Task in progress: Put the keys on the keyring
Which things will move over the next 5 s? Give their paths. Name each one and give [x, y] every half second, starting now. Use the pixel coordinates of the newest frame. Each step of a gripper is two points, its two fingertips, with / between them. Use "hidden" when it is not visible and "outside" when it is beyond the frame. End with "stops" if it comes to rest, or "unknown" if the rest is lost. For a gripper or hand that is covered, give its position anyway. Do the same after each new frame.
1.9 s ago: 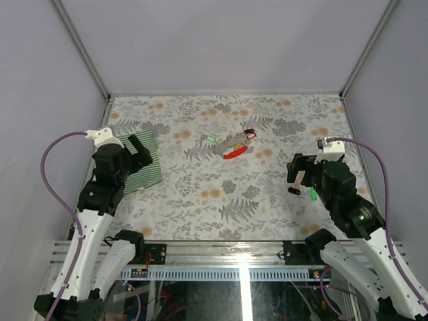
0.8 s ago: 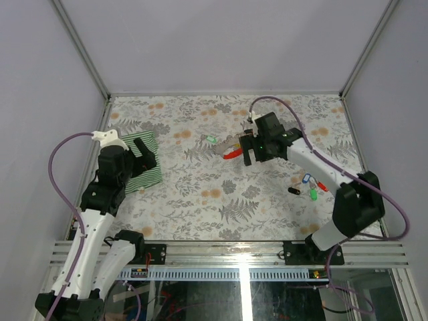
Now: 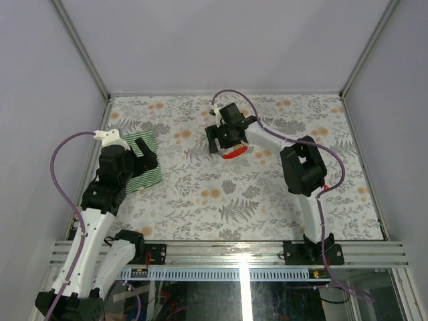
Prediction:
metal keyring holder with red handle: [232, 146] [232, 146] [231, 146] [241, 165] [250, 182] [251, 182] [250, 183] [242, 185] stops
robot's left gripper: [131, 163]/[154, 154] [132, 163]/[155, 154] [132, 163]/[155, 154] [132, 163]/[155, 154] [134, 163]/[157, 154] [157, 169]/[179, 164] [180, 182]/[202, 179] [178, 181]/[200, 177] [169, 175]/[191, 171] [160, 175]/[183, 170] [160, 175]/[183, 170]
robot's right gripper: [211, 152]/[226, 147] [213, 154]/[227, 148] [214, 159]/[227, 153] [228, 180]/[241, 175] [240, 191]/[255, 186] [255, 183]/[271, 182] [256, 189]/[268, 189] [239, 199]/[251, 197] [238, 193]/[251, 186] [235, 202]/[245, 191] [233, 200]/[239, 191]

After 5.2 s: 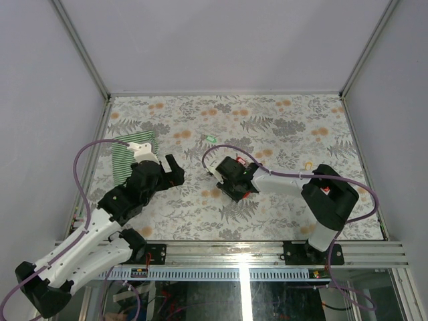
metal keyring holder with red handle: [240, 187] [240, 190] [238, 193] [237, 194] [237, 194] [237, 193] [238, 192] [237, 192] [233, 191] [230, 191] [229, 191]
robot's left gripper: [160, 175]/[184, 170] [171, 182]/[192, 176] [186, 189]/[203, 182] [191, 193]/[206, 183] [192, 194]/[207, 185] [192, 195]/[207, 186] [193, 196]/[207, 187] [204, 203]/[217, 196] [222, 204]/[233, 198] [210, 205]/[221, 196] [207, 202]/[217, 192]
robot's right gripper: [234, 198]/[238, 194] [233, 197]/[233, 196] [231, 200]/[232, 199] [236, 197]/[243, 193] [250, 188]/[261, 183] [249, 188]/[258, 184] [252, 188]/[255, 186] [250, 186]/[252, 186] [245, 186]/[247, 186] stops

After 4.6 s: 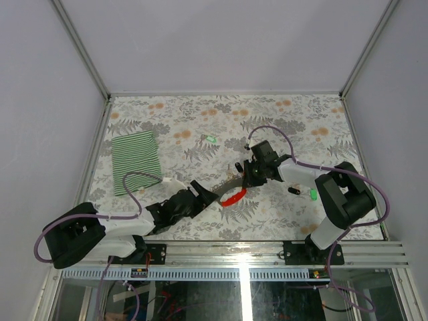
metal keyring holder with red handle: [229, 191] [229, 191] [228, 190] [226, 190] [225, 190] [222, 188] [216, 183] [215, 174] [211, 172] [206, 173] [206, 174]
robot's left gripper: [207, 205]/[217, 195] [208, 201]/[218, 191] [213, 198]/[222, 188] [214, 197]/[221, 191] [215, 197]/[217, 195] [213, 191]/[214, 190] [208, 182]/[209, 182] [207, 171]/[208, 170] [203, 168]/[203, 168] [198, 172]/[198, 171] [198, 171]/[198, 171]
robot's right gripper: [244, 187]/[246, 187] [243, 187]/[245, 187] [242, 188]/[244, 188] [241, 189]/[243, 189] [241, 190]/[242, 190] [244, 193]/[252, 192] [255, 169]/[269, 163] [249, 174]/[260, 159] [213, 195]/[218, 177] [205, 184]/[209, 171] [200, 176]/[201, 174]

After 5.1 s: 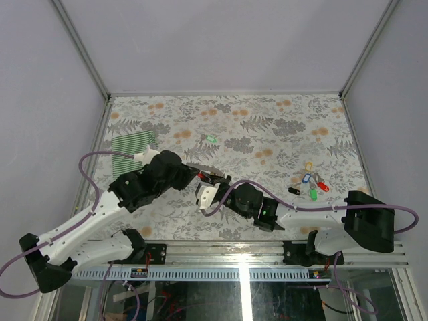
metal keyring holder with red handle: [207, 174] [215, 175] [233, 178] [243, 178] [242, 175] [240, 171] [239, 172] [240, 173] [241, 176] stops
robot's left gripper: [197, 171]/[198, 170] [190, 168]/[197, 158] [181, 159]/[193, 160] [191, 154]/[203, 163] [194, 152]/[204, 165] [191, 139]/[203, 155] [208, 150]/[220, 169] [221, 157]/[229, 170] [223, 154]/[230, 165] [227, 157]/[229, 162] [227, 159]/[228, 159]
robot's right gripper: [201, 173]/[201, 173] [213, 174]/[213, 174] [241, 162]/[241, 162] [243, 169]/[243, 169] [244, 166]/[244, 166] [242, 159]/[242, 159] [241, 161]/[241, 161] [240, 161]/[240, 161] [239, 165]/[239, 165] stops

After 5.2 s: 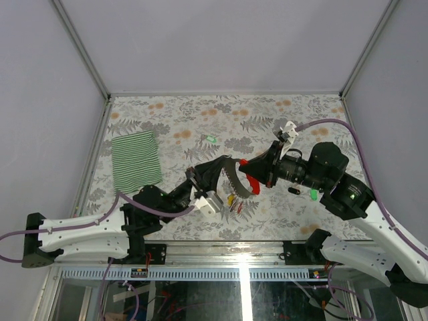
metal keyring holder with red handle: [241, 177] [242, 172] [244, 171] [248, 171] [252, 171] [255, 173] [263, 177] [271, 176] [269, 174] stops
robot's left gripper: [226, 158]/[227, 159] [226, 153]/[227, 153] [226, 153]/[227, 154] [225, 155]/[227, 157] [224, 154]/[230, 160] [213, 167]/[219, 177] [217, 188]/[222, 200] [231, 196]/[234, 209] [236, 193]/[239, 206] [239, 191]/[243, 206] [240, 190]/[244, 205]
robot's right gripper: [240, 166]/[240, 166] [241, 164]/[241, 164] [246, 165]/[246, 165] [248, 165]/[248, 165] [250, 165]/[250, 165] [261, 171]/[261, 171] [264, 184]/[264, 184] stops

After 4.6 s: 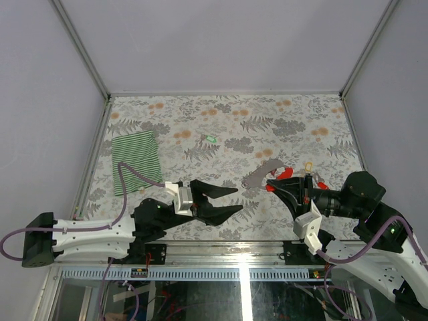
metal keyring holder with red handle: [268, 175] [267, 176] [267, 177] [267, 177] [267, 177] [267, 175] [237, 194] [232, 212] [209, 227] [215, 226] [225, 227]
robot's left gripper: [239, 191]/[243, 206] [241, 189]/[245, 205] [243, 188]/[248, 203] [244, 188]/[248, 201] [245, 187]/[246, 191] [245, 181]/[245, 182] [238, 175]/[238, 175] [232, 191]/[233, 191] [229, 207]/[229, 208] stops
robot's right gripper: [266, 183]/[266, 183] [265, 184]/[265, 184] [265, 184]/[265, 184] [265, 185]/[265, 185] [265, 185]/[265, 185] [266, 182]/[266, 182] [262, 197]/[264, 185] [253, 199]/[256, 183] [247, 203]/[248, 193] [242, 205]/[242, 197] [233, 213]/[232, 206]

